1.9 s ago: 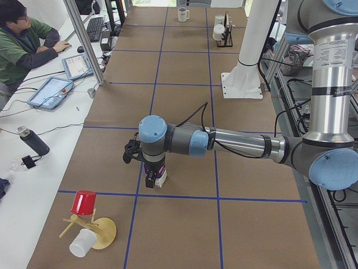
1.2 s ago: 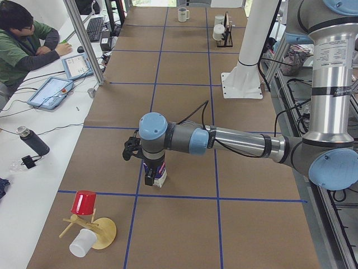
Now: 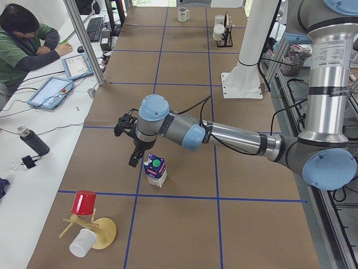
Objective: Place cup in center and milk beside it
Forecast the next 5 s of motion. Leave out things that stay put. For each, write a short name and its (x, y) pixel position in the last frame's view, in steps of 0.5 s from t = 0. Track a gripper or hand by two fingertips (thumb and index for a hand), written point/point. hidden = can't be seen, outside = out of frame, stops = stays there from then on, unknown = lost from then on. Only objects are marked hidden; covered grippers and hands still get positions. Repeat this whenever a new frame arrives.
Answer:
white mug: (183, 15) (183, 15) (183, 15) (183, 15) (183, 15) (182, 15) (182, 14) (176, 16) (168, 19) (159, 22) (158, 43)
robot's left gripper: (134, 164)/(144, 147) (135, 164)/(145, 147) (136, 165)/(146, 148) (136, 165)/(146, 148) (136, 167)/(147, 150) (138, 168)/(148, 151) stops
robot's right gripper: (181, 4)/outside (181, 5)/outside (181, 10)/(180, 5) (185, 14)/(185, 9) (184, 15)/(183, 11) (183, 16)/(182, 13) (182, 15)/(182, 14) (180, 14)/(180, 14) (171, 11)/(171, 11) (161, 18)/(161, 18) (158, 41)/(158, 41)

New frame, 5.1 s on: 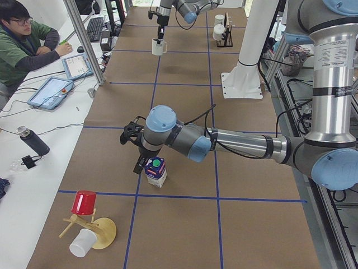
white mug: (158, 48) (170, 60) (180, 72) (180, 75) (181, 78) stops
human hand on the left: (67, 44)/(72, 47) (67, 44)/(72, 47) (65, 43)/(70, 46) (44, 35)/(50, 34) (24, 27)/(29, 22) (22, 22)/(28, 18) (33, 21)/(39, 18) (26, 20)/(27, 15) (17, 22)/(16, 16) (9, 23)/(8, 18) (10, 23)/(8, 17)
robot's right gripper: (159, 45)/(159, 45) (171, 61)/(171, 60) (179, 73)/(179, 72) (180, 76)/(180, 76) (179, 79)/(179, 79) (179, 81)/(179, 79) (176, 79)/(176, 71) (159, 60)/(160, 53) (151, 35)/(150, 29) (164, 16)/(162, 12) (182, 8)/(182, 3)

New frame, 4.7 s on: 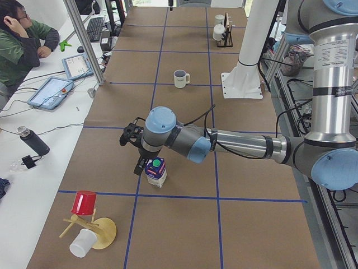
blue and white milk carton: (156, 171) (156, 171) (156, 171) (156, 171) (156, 171) (156, 171) (156, 171) (156, 171) (156, 171) (156, 159) (156, 147)
human hand on the left: (7, 24)/(5, 19) (12, 22)/(10, 16) (17, 22)/(16, 15) (21, 25)/(19, 18) (17, 26)/(14, 17) (8, 25)/(6, 16) (23, 13)/(25, 8) (37, 2)/(41, 1) outside outside outside
robot's left gripper: (138, 172)/(148, 154) (138, 172)/(148, 155) (139, 173)/(148, 155) (139, 172)/(148, 154) (141, 167)/(151, 151) (144, 172)/(154, 156) (147, 172)/(157, 157) (148, 173)/(158, 158) (150, 175)/(159, 160) (151, 171)/(157, 161) (153, 155)/(158, 146)
robot's right gripper: (172, 12)/(170, 8) (185, 7)/(184, 2) (178, 5)/outside (174, 4)/outside stops

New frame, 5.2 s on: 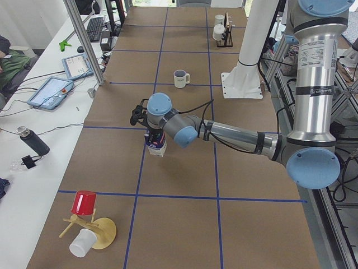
blue and white milk carton: (156, 141) (161, 109) (168, 97) (175, 87) (180, 82) stops
robot's left gripper: (152, 142)/(156, 133) (158, 109)/(160, 102) (167, 86)/(167, 80) (177, 78)/(177, 73) (178, 79)/(178, 73) (179, 76)/(179, 66) (169, 77)/(172, 67) (151, 107)/(160, 97) (144, 162)/(154, 147) (152, 188)/(161, 169) (155, 203)/(164, 184)

